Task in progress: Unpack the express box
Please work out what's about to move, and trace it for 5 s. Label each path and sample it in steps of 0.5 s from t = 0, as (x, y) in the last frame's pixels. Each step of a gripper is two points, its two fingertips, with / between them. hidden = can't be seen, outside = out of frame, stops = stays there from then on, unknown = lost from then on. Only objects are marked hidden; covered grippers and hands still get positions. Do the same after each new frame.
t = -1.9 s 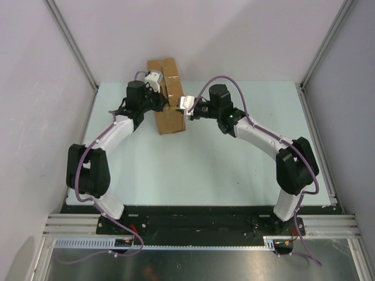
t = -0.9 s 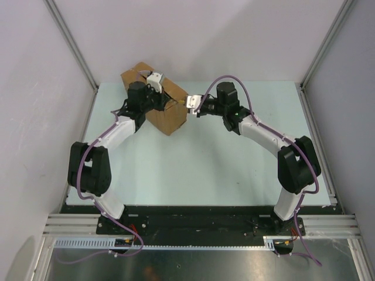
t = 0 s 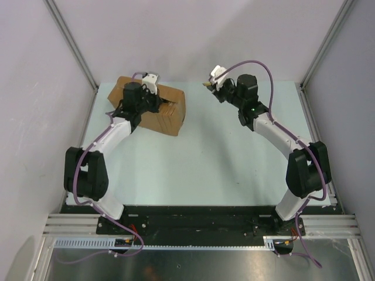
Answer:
yellow utility knife: (212, 87) (201, 88) (186, 96) (188, 93) (189, 103) (189, 104) (187, 103) stops
robot's left gripper: (161, 102)/(161, 102) (159, 107)/(160, 107) (157, 107)/(159, 107) (164, 92)/(166, 93) (181, 101)/(181, 101) (178, 95)/(181, 96) (173, 90)/(175, 91) stops
robot's right gripper: (209, 85)/(210, 84) (201, 85)/(203, 85) (183, 95)/(184, 95) (188, 91)/(190, 91) (190, 100)/(192, 101) (192, 104)/(193, 104) (186, 101)/(188, 101) stops

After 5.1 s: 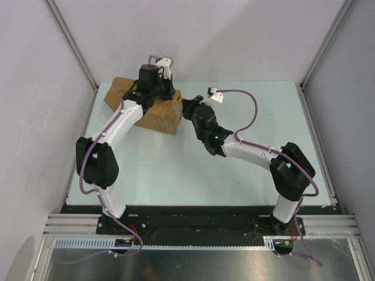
yellow utility knife: (185, 102) (184, 103) (183, 105) (187, 102) (189, 100) (186, 100) (185, 100) (185, 101) (185, 105) (186, 108) (201, 94)
robot's left gripper: (174, 91)/(174, 91) (174, 92)/(174, 92) (176, 91)/(176, 91) (176, 91)/(176, 91) (176, 92)/(176, 92) (176, 92)/(176, 92) (176, 92)/(176, 92) (176, 92)/(176, 92) (176, 93)/(176, 93) (176, 92)/(177, 92) (153, 83)/(163, 81)
robot's right gripper: (185, 101)/(187, 101) (185, 102)/(186, 102) (183, 104)/(185, 105) (183, 109)/(184, 109) (190, 99)/(192, 99) (186, 99)/(187, 99) (185, 99)/(186, 100) (184, 101)/(185, 102) (183, 104)/(184, 105) (186, 108)/(187, 109) (206, 88)/(207, 88)

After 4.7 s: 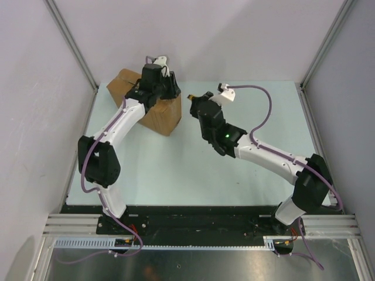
brown cardboard box: (145, 102) (143, 105) (142, 105) (144, 103) (149, 104) (147, 113) (144, 113) (148, 115) (153, 117) (151, 118) (140, 115)
yellow utility knife: (194, 99) (207, 90) (188, 91) (176, 88) (170, 110) (167, 117) (181, 94) (194, 94) (203, 94) (191, 98) (181, 111)
robot's left gripper: (173, 91)/(180, 91) (109, 86)/(117, 81) (109, 119)/(111, 117) (124, 111)/(127, 108) (135, 102)/(139, 100) (139, 105)/(142, 103) (133, 74)/(138, 73) (154, 80)/(161, 79) (164, 91)/(168, 91) (164, 93)/(167, 94) (156, 95)/(161, 96)
robot's right gripper: (196, 98)/(197, 99) (206, 89)/(207, 89) (188, 89)/(189, 89) (174, 87)/(175, 87) (168, 111)/(169, 111) (160, 124)/(161, 123) (181, 91)/(182, 90) (194, 93)/(195, 93) (203, 92)/(204, 92) (185, 97)/(186, 97) (175, 111)/(176, 111)

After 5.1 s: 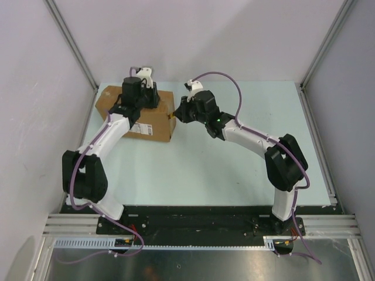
yellow utility knife: (178, 114) (182, 104) (184, 98) (183, 98) (183, 99) (183, 96) stops
robot's right gripper: (175, 113)/(176, 113) (187, 96)/(188, 96) (182, 99)/(183, 100) stops

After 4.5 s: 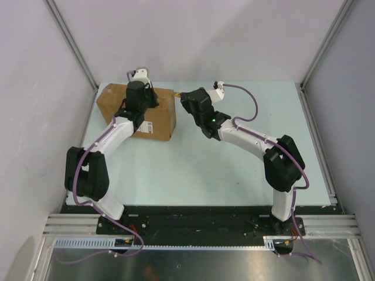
brown cardboard box: (137, 112) (137, 112) (137, 112) (137, 118) (137, 117) (138, 115) (139, 112) (148, 105) (160, 100) (168, 97) (168, 97)
yellow utility knife: (182, 95) (181, 96) (181, 97) (178, 95) (180, 95) (182, 95) (184, 95) (185, 100) (188, 101) (191, 99) (189, 102)
robot's left gripper: (156, 97)/(157, 97) (156, 97)/(157, 97) (156, 97)/(157, 97) (157, 100)/(162, 100) (158, 103)/(163, 104) (160, 105)/(163, 104) (161, 103)/(163, 102) (164, 100)/(165, 100) (172, 98)/(174, 98) (171, 97)/(176, 97) (169, 94)/(173, 94)
robot's right gripper: (182, 95)/(183, 96) (183, 96)/(184, 97) (181, 96)/(182, 97) (178, 95)/(179, 96) (176, 96)/(177, 96) (178, 95)/(179, 96) (181, 96)/(182, 97) (184, 99)/(185, 100) (186, 105)/(188, 105) (194, 91)/(195, 92) (186, 106)/(187, 105)

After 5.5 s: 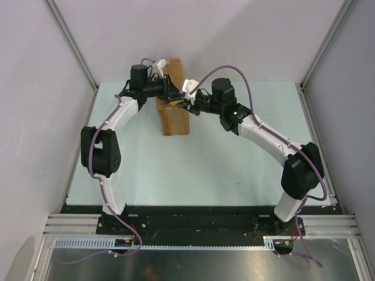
yellow utility knife: (180, 103) (179, 109) (177, 112) (174, 114) (173, 115) (172, 115) (172, 115) (175, 115) (177, 114) (185, 110) (208, 97)
robot's right gripper: (176, 104)/(177, 102) (176, 109)/(176, 108) (176, 111)/(176, 110) (171, 115)/(171, 113) (169, 117)/(169, 115) (168, 115)/(168, 114) (172, 115)/(171, 114) (175, 114)/(175, 113) (178, 113)/(178, 112) (182, 112)/(182, 111) (211, 97)/(211, 95)

